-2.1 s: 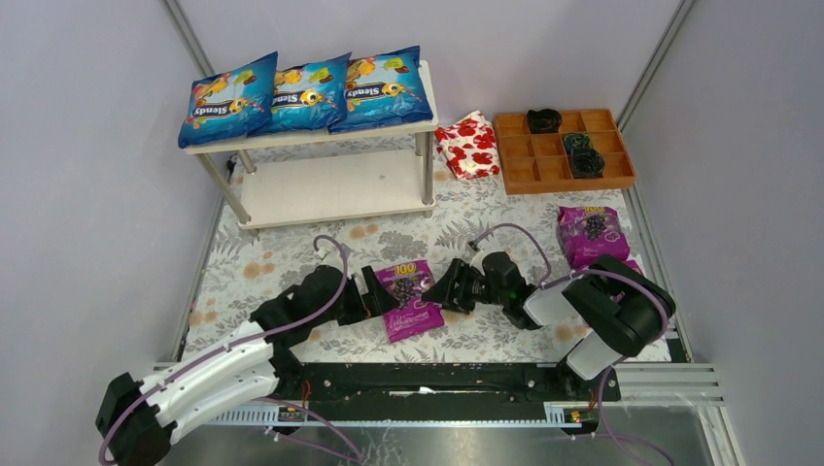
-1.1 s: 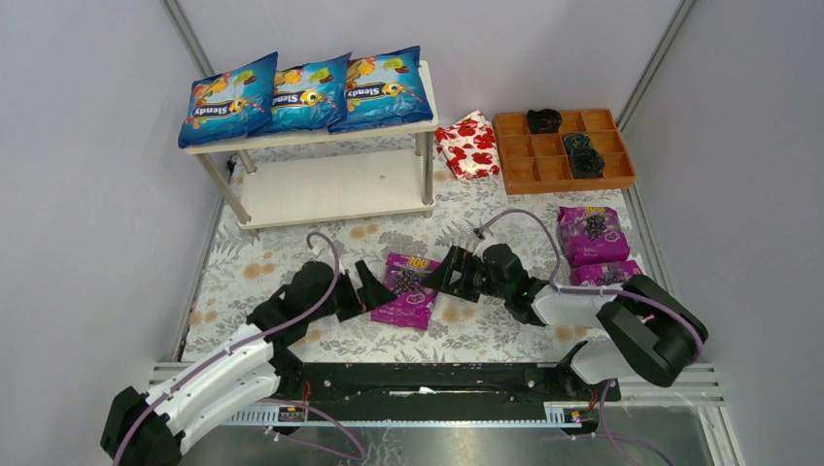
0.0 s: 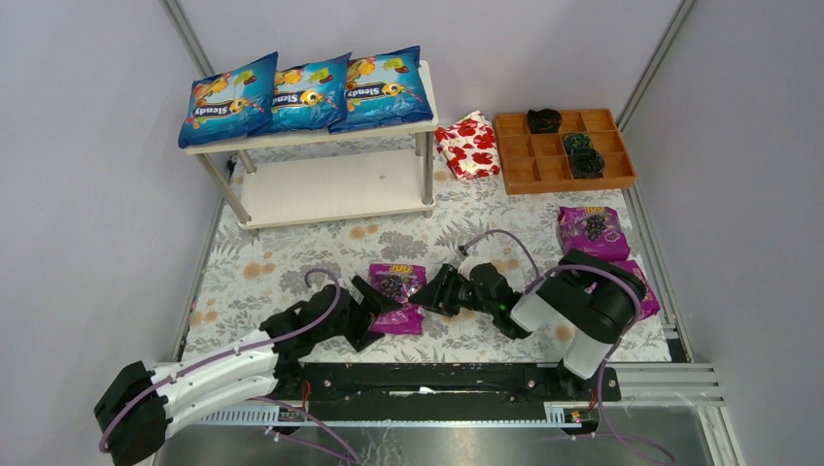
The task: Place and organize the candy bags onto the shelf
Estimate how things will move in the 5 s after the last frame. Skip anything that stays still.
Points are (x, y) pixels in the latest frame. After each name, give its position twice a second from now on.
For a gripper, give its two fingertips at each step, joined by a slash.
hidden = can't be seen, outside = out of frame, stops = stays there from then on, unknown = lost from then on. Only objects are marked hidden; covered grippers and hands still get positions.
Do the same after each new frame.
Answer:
purple candy bag: (397, 299) (400, 289) (404, 283) (404, 283) (406, 278) (401, 267) (390, 253) (375, 229) (375, 208) (378, 193) (382, 178)
robot's left gripper: (383, 332)/(399, 305) (383, 315)/(396, 288) (371, 304)/(387, 277) (378, 315)/(392, 286) (396, 301)/(407, 277) (398, 284)/(402, 273) (387, 274)/(389, 267) (369, 237)/(370, 231) (355, 204)/(356, 200) (378, 189)/(380, 184) (381, 184)/(382, 178)
robot's right gripper: (408, 298)/(416, 302) (414, 294)/(423, 300) (416, 293)/(429, 301) (429, 284)/(448, 291) (440, 284)/(460, 291) (446, 285)/(467, 292) (450, 286)/(471, 293) (452, 286)/(474, 293) (456, 286)/(478, 293) (468, 280)/(492, 286) (477, 281)/(503, 288)

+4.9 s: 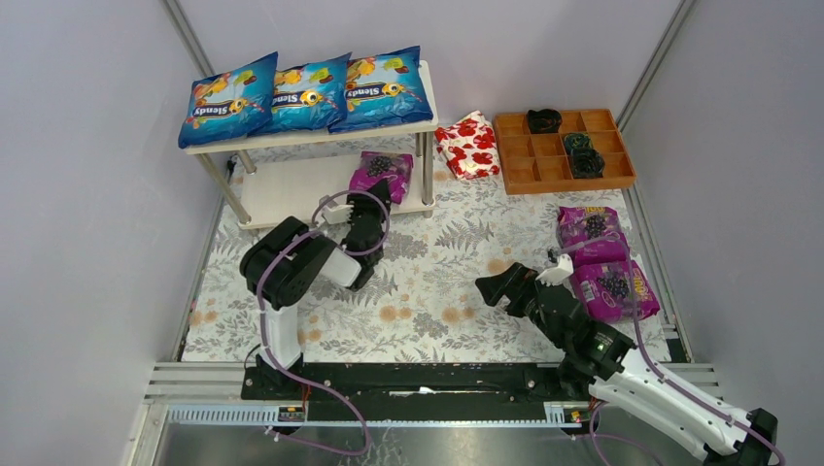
purple candy bag: (594, 237) (594, 237) (594, 237) (594, 237) (594, 237) (594, 237) (594, 237) (593, 237) (591, 238) (528, 260) (505, 269)
robot's left gripper: (381, 184)/(382, 179) (389, 177)/(391, 168) (392, 193)/(394, 184) (389, 207)/(395, 189) (376, 231)/(392, 214) (368, 193)/(395, 194) (375, 211)/(405, 225) (363, 213)/(398, 229) (356, 210)/(392, 226) (351, 206)/(388, 219) (379, 234)/(410, 238)
robot's right gripper: (477, 281)/(503, 288) (479, 282)/(505, 289) (480, 282)/(506, 289) (483, 284)/(509, 292) (485, 289)/(513, 295) (473, 286)/(508, 289) (515, 244)/(551, 254) (606, 187)/(634, 212) (589, 195)/(613, 219) (488, 215)/(517, 224) (472, 226)/(502, 228)

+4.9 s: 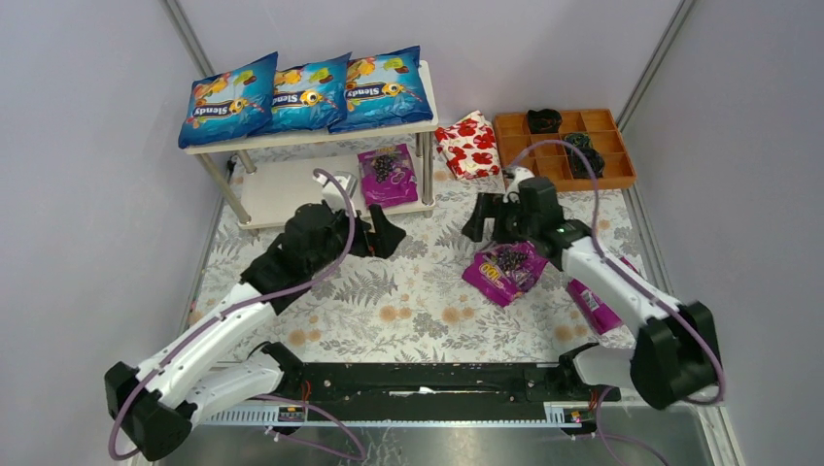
purple candy bag: (506, 269) (500, 269) (461, 279) (453, 283) (455, 283) (457, 282) (457, 279) (446, 279) (408, 273) (364, 254) (322, 211)
robot's left gripper: (373, 226)/(405, 232) (428, 312)/(450, 307) (408, 326)/(428, 313) (398, 319)/(415, 303) (423, 310)/(432, 289) (433, 296)/(446, 276) (438, 289)/(448, 277) (431, 283)/(437, 276) (397, 273)/(401, 267) (352, 258)/(356, 252) (306, 215)/(309, 209)
robot's right gripper: (464, 230)/(494, 230) (512, 240)/(540, 254) (465, 260)/(490, 270) (463, 264)/(483, 273) (476, 264)/(484, 272) (476, 266)/(484, 274) (477, 267)/(486, 275) (479, 264)/(499, 276) (493, 262)/(520, 270) stops

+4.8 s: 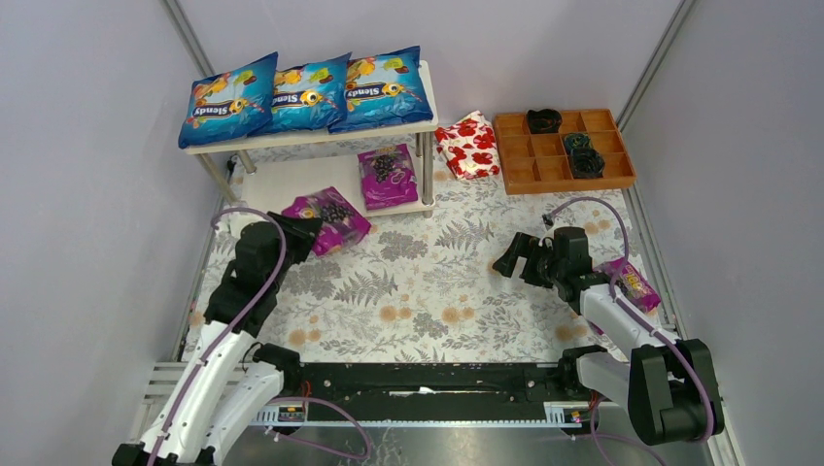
purple candy bag: (327, 220) (310, 192) (312, 189) (318, 185) (326, 181) (329, 179) stops
robot's left gripper: (316, 225)/(319, 219) (302, 198)/(304, 192) (304, 195)/(305, 190) (313, 193)/(313, 189) (322, 190)/(322, 186) (330, 191)/(329, 180) (341, 206)/(344, 186) (348, 201)/(350, 191) (343, 220)/(350, 197) (360, 187)/(377, 182) (377, 203)/(403, 217)

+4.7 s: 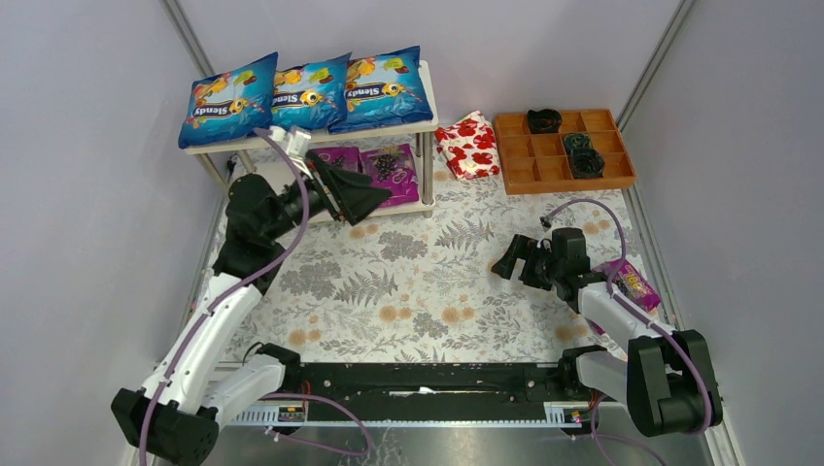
purple candy bag: (614, 295) (612, 295) (610, 295) (605, 292) (573, 262) (534, 240) (521, 237) (509, 237) (471, 239) (450, 243) (435, 249)
robot's left gripper: (374, 177)/(392, 189) (361, 206)/(394, 225) (358, 209)/(393, 231) (358, 209)/(393, 231) (362, 210)/(396, 231) (360, 208)/(395, 227) (362, 209)/(396, 226) stops
robot's right gripper: (493, 268)/(520, 275) (505, 264)/(534, 274) (612, 234)/(639, 264) (649, 288)/(657, 327) (577, 253)/(598, 280) (490, 263)/(520, 271) (535, 199)/(565, 214) (508, 232)/(537, 246) (473, 257)/(506, 263) (458, 242)/(488, 247) (435, 276)/(468, 273)

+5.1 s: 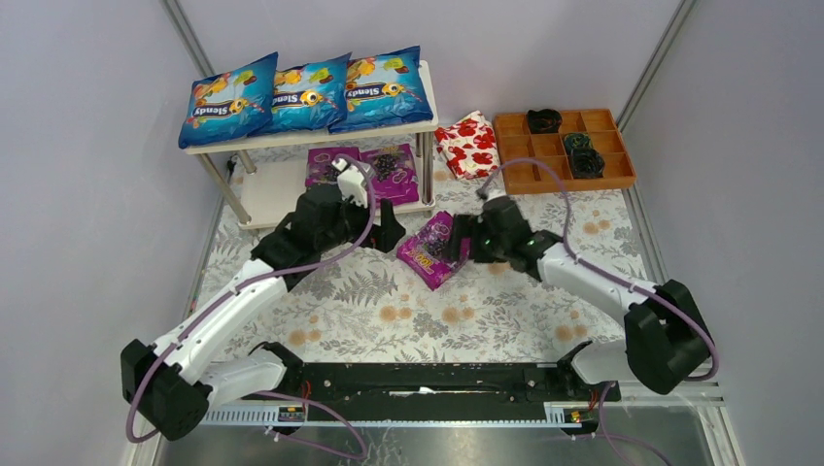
purple candy bag: (434, 250) (436, 253) (438, 256) (440, 259) (436, 259) (432, 260) (415, 265) (387, 263) (347, 238) (309, 199) (276, 185)
robot's left gripper: (372, 219)/(405, 230) (384, 292)/(408, 285) (395, 293)/(413, 277) (409, 276)/(423, 259) (427, 270)/(439, 255) (427, 267)/(434, 259) (401, 267)/(405, 262) (382, 272)/(386, 267) (335, 238)/(339, 231) (305, 200)/(308, 194) (270, 188)/(270, 182)
robot's right gripper: (445, 253)/(476, 253) (460, 231)/(481, 236) (461, 254)/(472, 257) (461, 254)/(468, 257) (461, 254)/(467, 257) (457, 248)/(472, 256) (471, 246)/(493, 253) stops

